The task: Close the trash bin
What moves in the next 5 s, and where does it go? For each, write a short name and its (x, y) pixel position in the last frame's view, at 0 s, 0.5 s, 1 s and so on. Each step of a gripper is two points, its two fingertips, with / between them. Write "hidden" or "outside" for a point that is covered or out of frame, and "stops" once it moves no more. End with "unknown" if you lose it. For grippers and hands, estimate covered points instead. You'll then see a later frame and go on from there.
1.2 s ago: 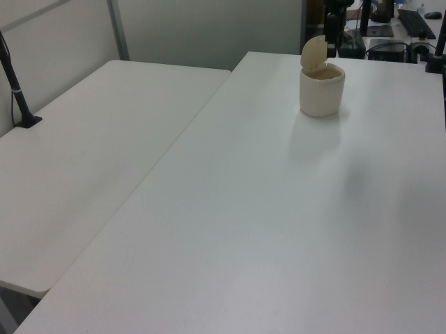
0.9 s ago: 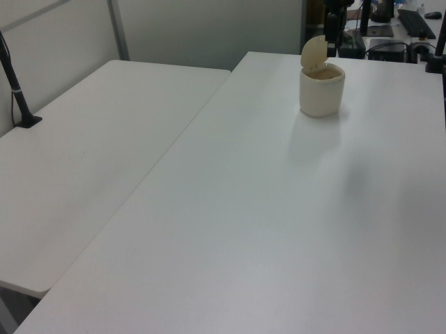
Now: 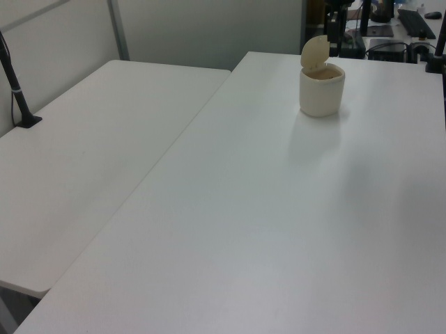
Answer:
white trash bin lid: (317, 52) (317, 52) (317, 52) (317, 52) (317, 52) (318, 54) (321, 61) (322, 70) stops
gripper: (336, 52)/(334, 56) (331, 43)/(331, 43) (323, 40)/(323, 40) (321, 24)/(321, 24) (314, 33)/(313, 33) (311, 41)/(311, 41) (321, 55)/(321, 55) (322, 74)/(322, 74) stops

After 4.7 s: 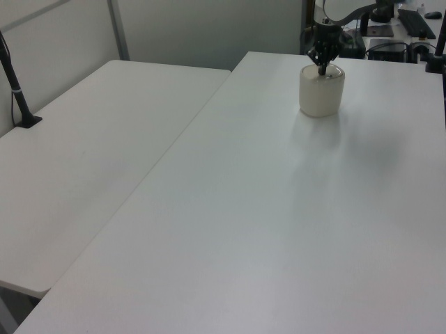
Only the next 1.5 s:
gripper: (322, 74)/(321, 74) (321, 75)/(321, 75) (331, 62)/(328, 64) (343, 47)/(333, 58)

